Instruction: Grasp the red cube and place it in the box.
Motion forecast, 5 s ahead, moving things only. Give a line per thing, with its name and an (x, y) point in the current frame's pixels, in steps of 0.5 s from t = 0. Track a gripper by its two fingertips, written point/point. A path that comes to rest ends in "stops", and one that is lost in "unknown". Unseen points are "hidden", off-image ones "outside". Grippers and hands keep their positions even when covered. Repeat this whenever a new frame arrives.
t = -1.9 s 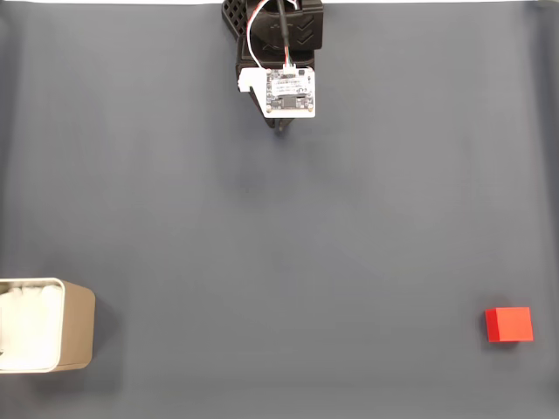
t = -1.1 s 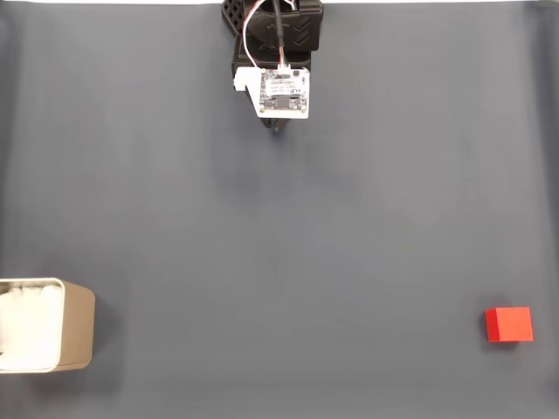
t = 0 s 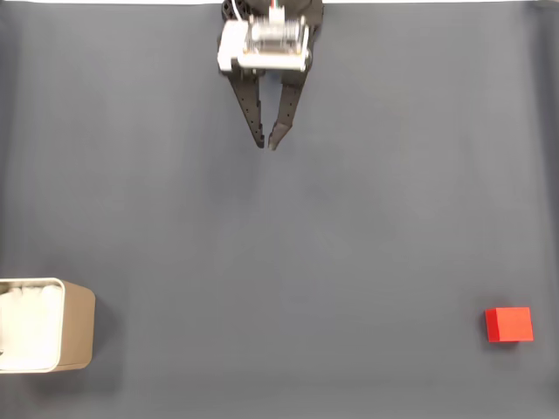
black robot gripper: (261, 147)/(272, 149) (260, 137)/(273, 139) (294, 145)/(307, 146) (327, 154)/(340, 153) (370, 160)/(383, 157) (417, 170)/(429, 166) (442, 189)/(463, 179) (459, 213)/(499, 192) (472, 237)/(526, 203) (479, 260)/(534, 222) (486, 279)/(539, 240)

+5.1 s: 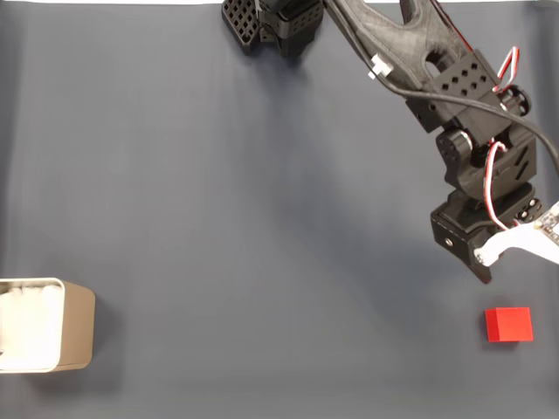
red cube: (508, 325) (508, 325) (508, 325) (508, 325) (508, 325) (510, 324) (517, 322) (521, 319) (524, 316) stops
black robot gripper: (487, 282)/(540, 243) (485, 295)/(537, 256) (483, 307)/(534, 270) (484, 319)/(533, 283) (487, 330)/(535, 294) (492, 336)/(538, 299) (501, 337)/(545, 299) (507, 334)/(544, 302) (511, 331)/(541, 306) (513, 329)/(538, 308) (511, 328)/(536, 306)

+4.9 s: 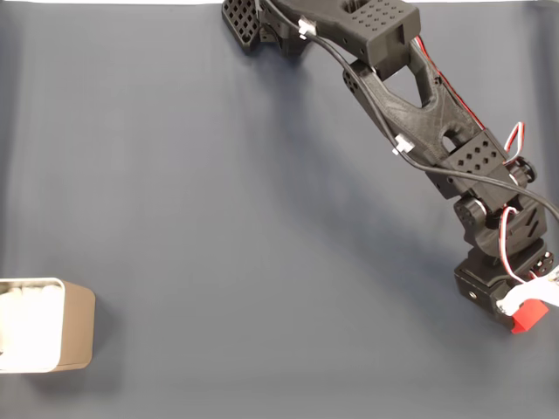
red cube: (525, 313) (521, 309) (525, 310) (483, 326) (441, 342) (399, 359) (319, 366) (237, 366) (159, 357) (101, 344) (70, 337)
black robot gripper: (512, 328)/(537, 306) (507, 325)/(533, 303) (510, 326)/(537, 303) (466, 343)/(500, 323) (421, 359)/(462, 342) (376, 375)/(425, 362) (294, 381)/(347, 378) (211, 379)/(265, 385) (133, 365)/(186, 380) (77, 347)/(126, 370) (47, 338)/(93, 365)

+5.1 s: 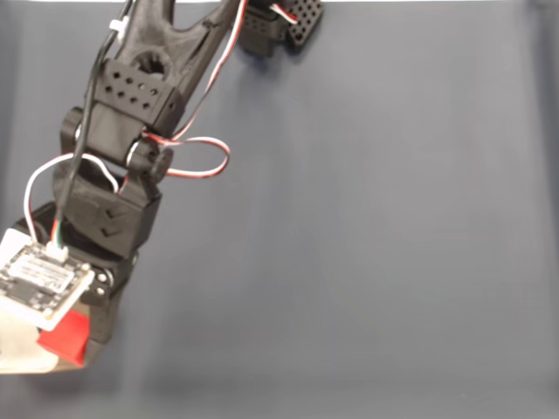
red cube: (65, 336) (33, 329) (13, 320) (6, 316) (2, 312) (10, 312) (29, 316) (40, 318) stops
black robot gripper: (42, 337)/(87, 365) (10, 328)/(52, 357) (0, 319)/(32, 351) (0, 315)/(23, 347) (0, 309)/(18, 343) (0, 308)/(31, 349) (0, 308)/(73, 354) (0, 307)/(97, 356) (0, 307)/(81, 357) (34, 304)/(78, 348) (201, 287)/(220, 298)

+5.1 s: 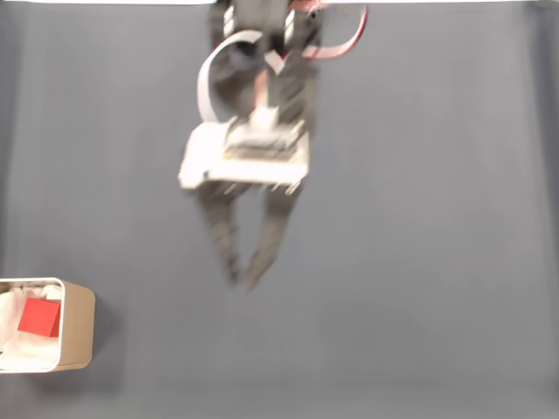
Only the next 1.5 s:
black robot gripper: (235, 284)/(249, 288) (283, 170)/(293, 171) (279, 129)/(283, 131) (276, 129)/(280, 131)

